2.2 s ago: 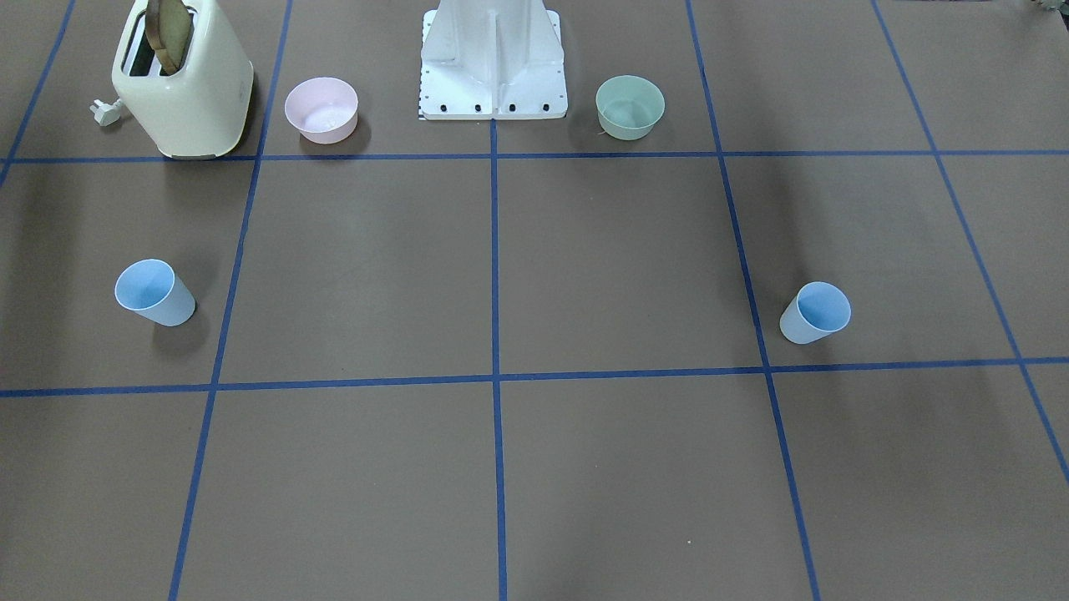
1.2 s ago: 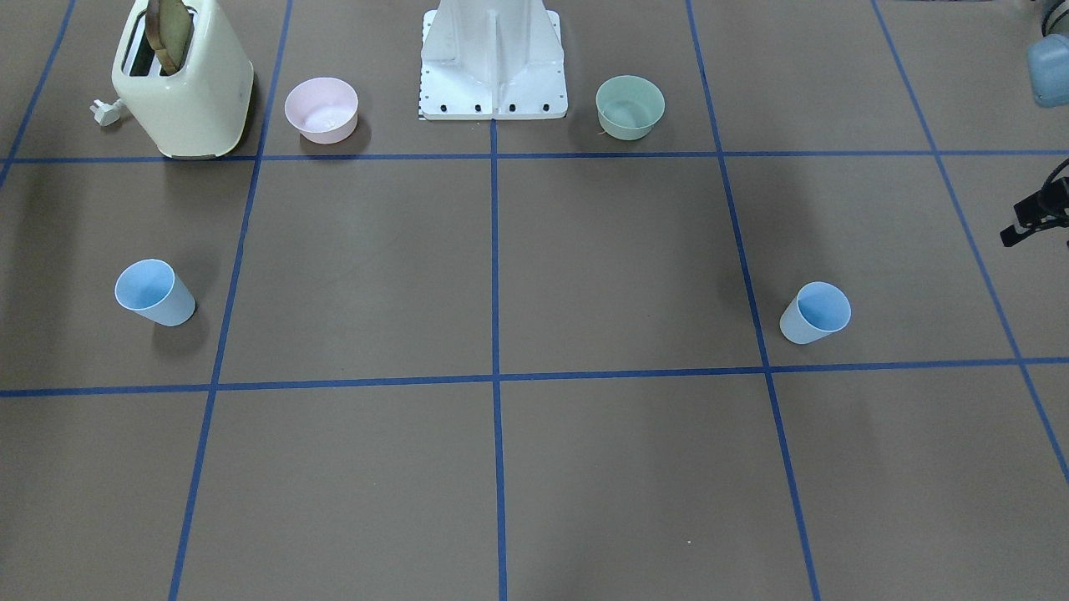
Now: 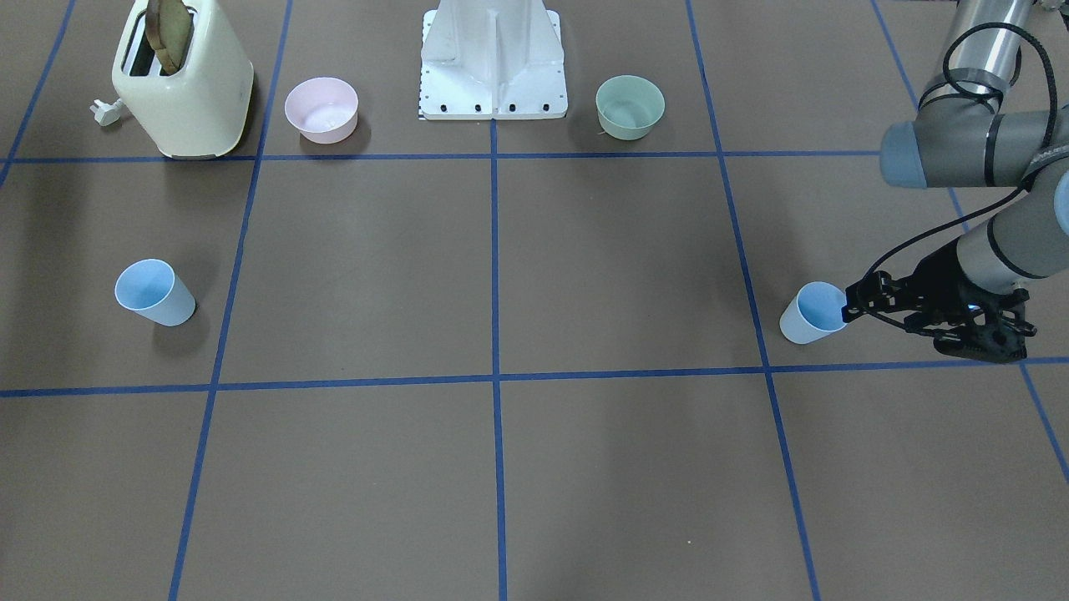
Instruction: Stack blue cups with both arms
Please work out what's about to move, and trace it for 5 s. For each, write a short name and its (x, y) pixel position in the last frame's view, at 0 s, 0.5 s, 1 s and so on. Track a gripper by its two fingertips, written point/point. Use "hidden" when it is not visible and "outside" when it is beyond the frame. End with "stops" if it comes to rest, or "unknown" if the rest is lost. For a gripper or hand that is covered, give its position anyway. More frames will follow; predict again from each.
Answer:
light blue cup: (813, 314) (813, 314) (813, 314) (813, 314) (811, 313) (803, 307) (758, 297) (658, 291) (565, 277) (527, 283) (510, 289)
robot's left gripper: (902, 327)/(844, 317) (894, 328)/(840, 318) (884, 322)/(834, 312) (866, 317)/(820, 307) (849, 316)/(829, 311) (836, 311)/(835, 311) (803, 297)/(801, 296) (687, 283)/(686, 283) (589, 265)/(588, 265) (545, 273)/(544, 273) (533, 279)/(531, 279)
robot's right gripper: outside outside outside outside outside (19, 251)/outside (64, 261)/(23, 282) (104, 271)/(65, 290) (106, 281)/(68, 299) (108, 282)/(70, 298) (124, 280)/(86, 296)

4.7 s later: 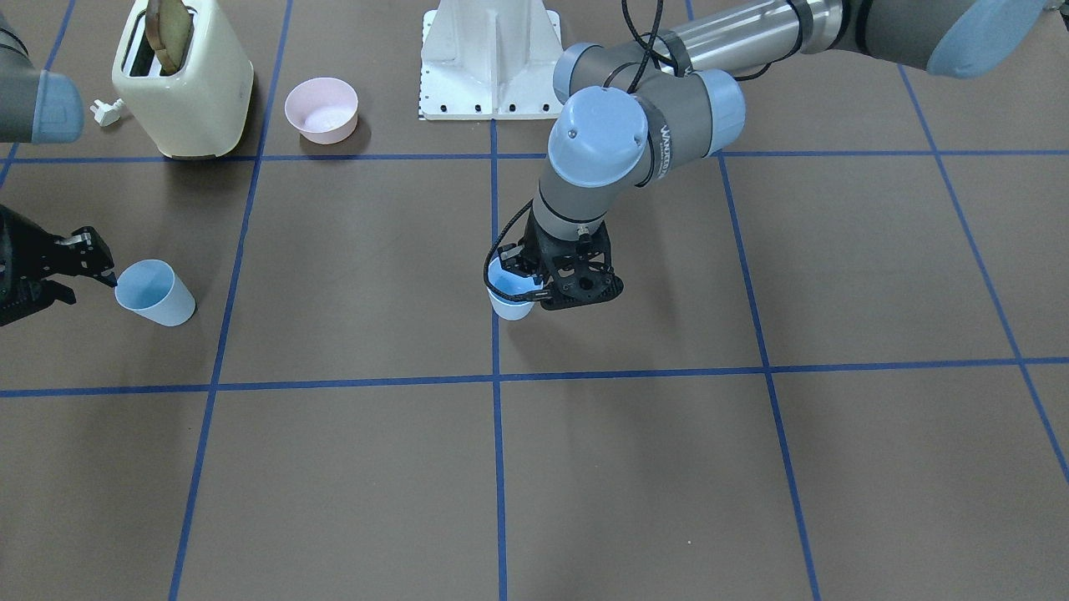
light blue cup: (155, 292) (155, 292) (155, 292) (155, 292) (155, 292) (156, 292) (158, 292) (159, 292) (162, 293) (183, 290) (236, 281)
robot's left gripper: (539, 277)/(537, 277) (530, 281)/(528, 281) (526, 284)/(525, 284) (523, 287)/(521, 287) (521, 287)/(520, 287) (523, 287)/(520, 287) (528, 286)/(514, 287) (534, 288)/(515, 289) (536, 287)/(517, 289) (555, 288)/(537, 288) (660, 295)/(642, 294)
robot's right gripper: (113, 282)/(75, 298) (130, 280)/(92, 296) (138, 285)/(103, 302) (139, 295)/(104, 312) (139, 292)/(103, 308) (140, 289)/(107, 304) (140, 292)/(121, 301) (140, 297)/(130, 301) (137, 301)/(134, 303) (140, 307)/(138, 308) (180, 302)/(177, 303)

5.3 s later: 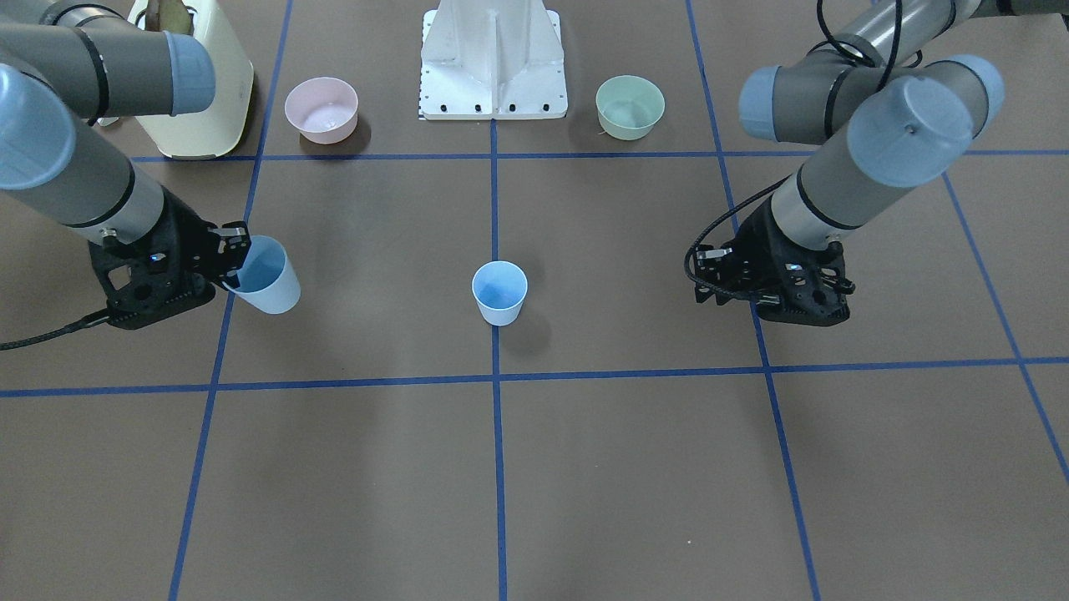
light blue cup: (264, 275) (369, 244) (448, 242) (482, 255) (492, 265) (497, 262) (497, 265) (497, 275) (499, 287) stops
robot's left gripper: (714, 298)/(696, 296) (791, 295)/(772, 291) (838, 294)/(819, 288) (843, 293)/(824, 288) (843, 293)/(824, 288) (843, 293)/(824, 288) (843, 293)/(824, 288) (843, 293)/(824, 288) (844, 293)/(825, 288) (872, 294)/(852, 289) (986, 299)/(943, 286)
robot's right gripper: (235, 283)/(232, 284) (348, 247)/(345, 247) (426, 240)/(423, 241) (464, 264)/(461, 265) (465, 270)/(463, 271) (471, 267)/(469, 268) (472, 268)/(469, 269) (472, 274)/(469, 274) (487, 271)/(458, 280) (457, 295)/(390, 313) (186, 347)/(104, 369)

